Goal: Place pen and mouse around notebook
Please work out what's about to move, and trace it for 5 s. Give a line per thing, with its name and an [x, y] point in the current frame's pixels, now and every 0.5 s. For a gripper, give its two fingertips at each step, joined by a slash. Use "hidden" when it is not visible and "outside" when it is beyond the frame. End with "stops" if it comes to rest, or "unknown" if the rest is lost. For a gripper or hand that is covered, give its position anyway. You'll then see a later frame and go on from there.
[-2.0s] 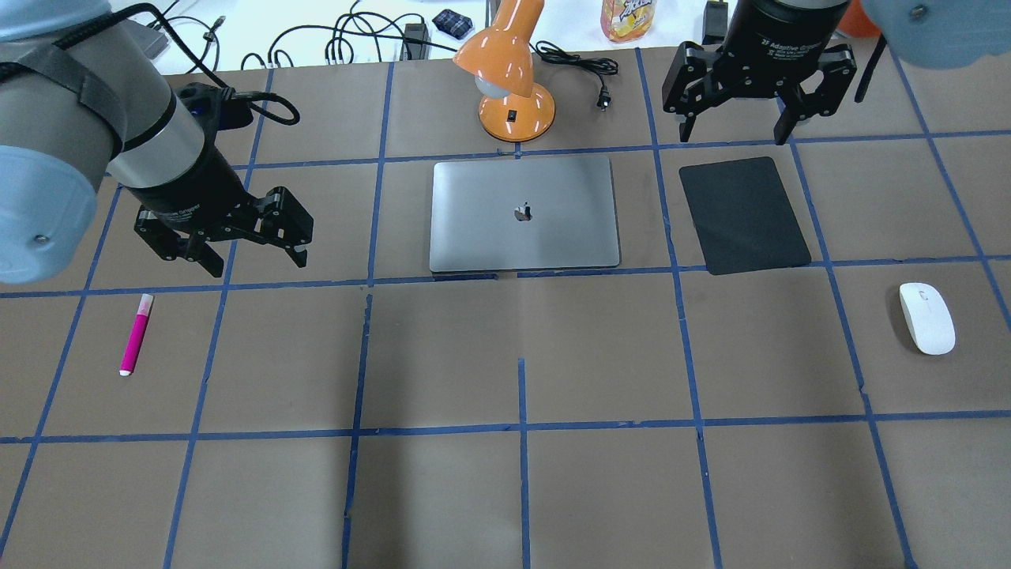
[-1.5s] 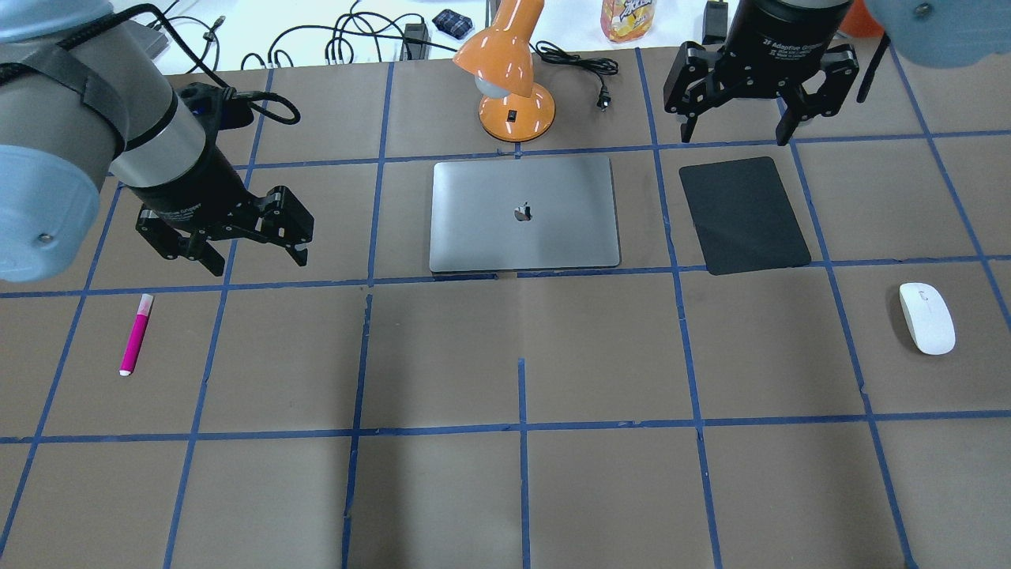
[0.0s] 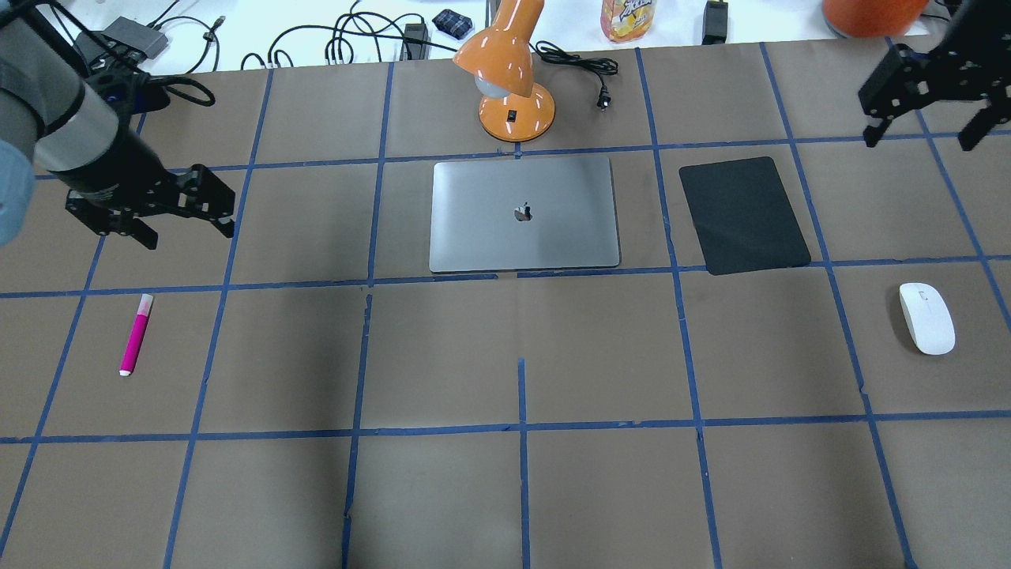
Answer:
pink pen: [136, 335] [136, 335] [136, 335] [136, 335] [136, 335] [136, 335] [136, 335] [133, 332] [127, 326] [175, 306] [250, 294]
white computer mouse: [927, 318] [927, 318] [927, 318] [927, 318] [927, 318] [927, 318] [927, 318] [907, 284] [858, 220] [780, 199] [747, 205]
robot's left gripper: [157, 244]/[227, 233] [63, 281]/[126, 272] [65, 306]/[123, 301] [91, 313]/[144, 310] [109, 323]/[159, 319] [125, 323]/[153, 321] [130, 324]/[150, 322] [136, 324]/[145, 323] [129, 317]/[138, 316] [168, 297]/[178, 295] [244, 291]/[254, 287]
robot's right gripper: [874, 142]/[962, 146] [970, 194]/outside [964, 279]/outside [926, 311]/[991, 310] [903, 313]/[962, 310] [897, 314]/[952, 311] [903, 316]/[941, 314] [909, 296]/[948, 294] [844, 221]/[882, 215] [751, 195]/[786, 190] [725, 202]/[760, 200]

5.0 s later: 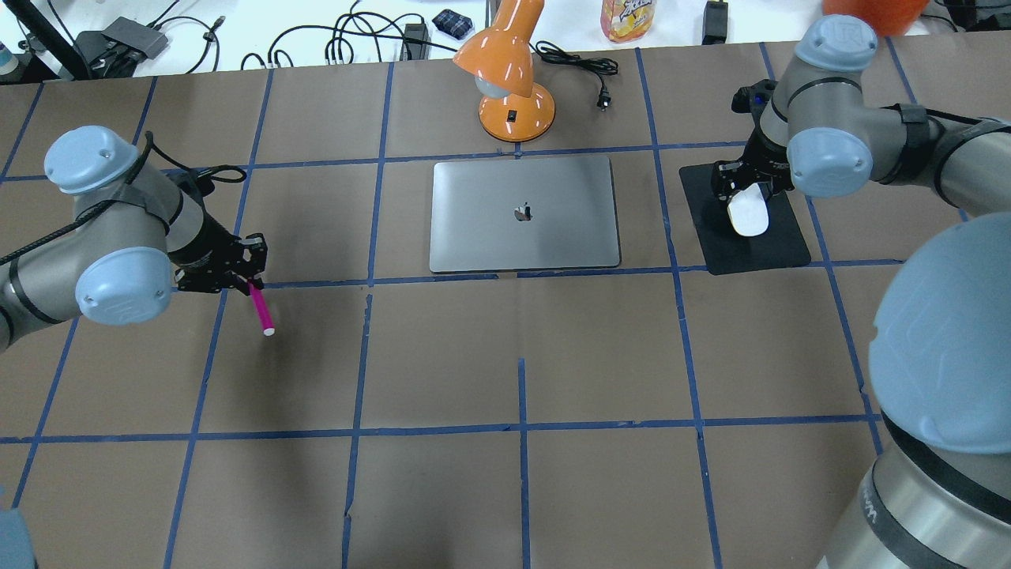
pink pen: [254, 294] [355, 291] [401, 297] [443, 304] [485, 311] [503, 313] [519, 316] stops
robot's left gripper: [249, 290]/[258, 286] [344, 288]/[351, 281] [401, 301]/[406, 292] [434, 311]/[437, 302] [469, 315]/[471, 305] [500, 308]/[501, 299] [506, 316]/[508, 306] [510, 324]/[512, 305] [495, 313]/[512, 261] [428, 269]/[471, 228] [355, 241]/[414, 216]
robot's right gripper: [725, 203]/[760, 200] [723, 207]/[758, 205] [726, 189]/[780, 185] [750, 154]/[816, 150] [707, 116]/[788, 117] [656, 132]/[742, 134] [659, 144]/[745, 147] [689, 131]/[776, 134] stops

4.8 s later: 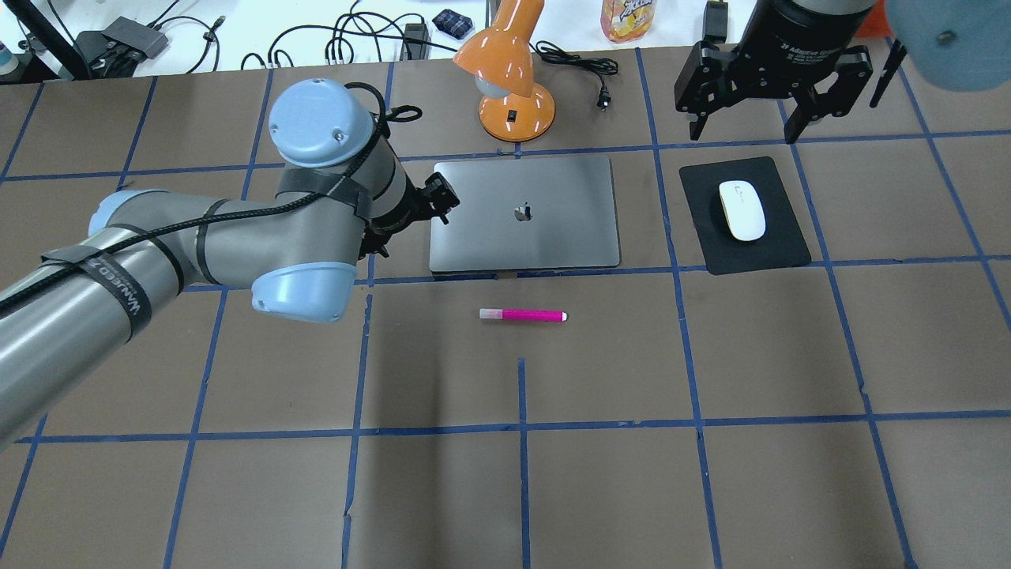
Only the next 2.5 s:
robot's left gripper: [388, 251]/[441, 220] [322, 244]/[385, 224] [224, 241]/[296, 234] [189, 238]/[263, 242] [203, 247]/[281, 246] [211, 246]/[291, 247]

